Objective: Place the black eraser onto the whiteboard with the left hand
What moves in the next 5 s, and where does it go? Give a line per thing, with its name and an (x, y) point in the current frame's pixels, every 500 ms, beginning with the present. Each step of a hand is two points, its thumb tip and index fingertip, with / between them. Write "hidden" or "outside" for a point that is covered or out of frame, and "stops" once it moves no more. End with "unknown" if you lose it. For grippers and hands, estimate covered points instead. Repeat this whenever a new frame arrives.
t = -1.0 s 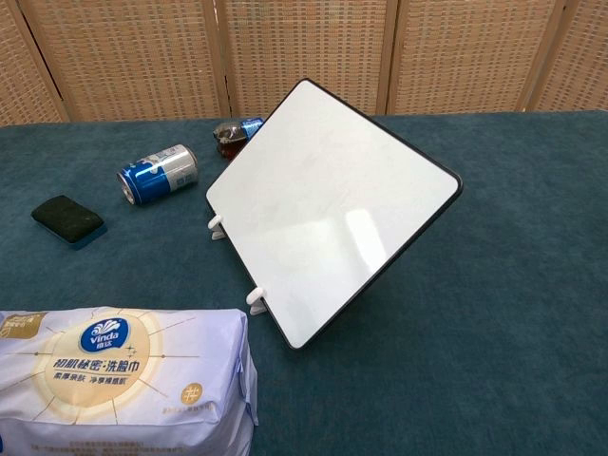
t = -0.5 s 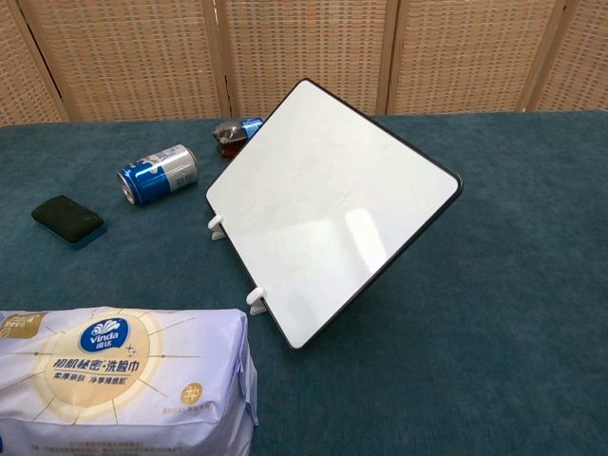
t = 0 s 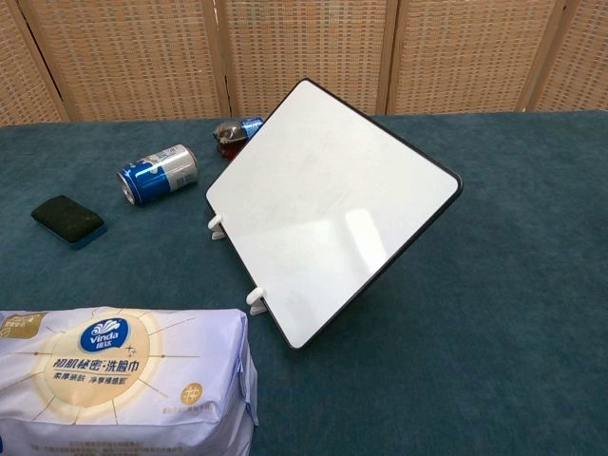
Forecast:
black and blue eraser: (68, 221) (68, 221) (68, 221) (68, 221) (68, 221) (68, 221) (68, 221) (68, 221) (68, 221) (70, 214) (78, 197)
silver five-fingered robot hand: outside outside outside outside (0, 213)/(34, 172) (11, 215)/(53, 175) (34, 227)/(79, 189) (45, 236)/(89, 202) (50, 235)/(85, 207) (54, 226)/(86, 200) (62, 211)/(94, 182)

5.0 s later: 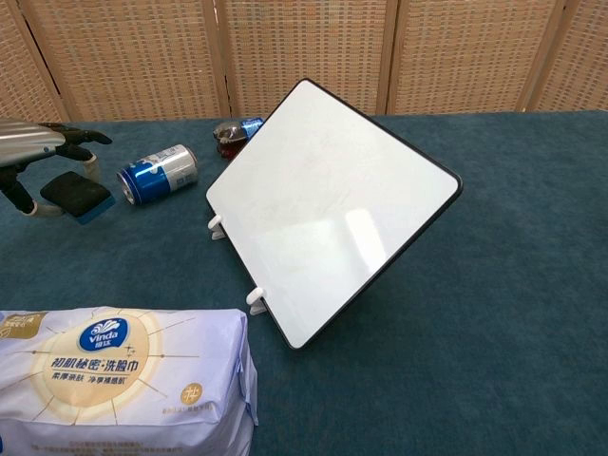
black and blue eraser: (78, 197) (85, 139) (171, 86) (258, 109) (293, 129) (305, 141) (307, 146) (306, 153) stops
silver five-fingered robot hand: (62, 211)/(94, 182) (72, 157)/(102, 121) (159, 110)/(181, 64) (250, 135)/(267, 86) (279, 151)/(302, 107) (292, 162)/(315, 119) (294, 168)/(316, 124) (293, 175)/(317, 131) (289, 182)/(321, 126) (269, 177)/(310, 93) (187, 131)/(219, 0)

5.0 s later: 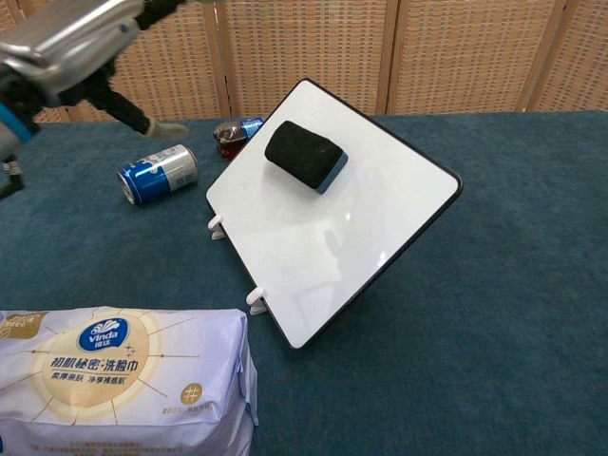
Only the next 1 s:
silver five-fingered robot hand: (187, 131)/(219, 0) (16, 18)/(38, 0) outside

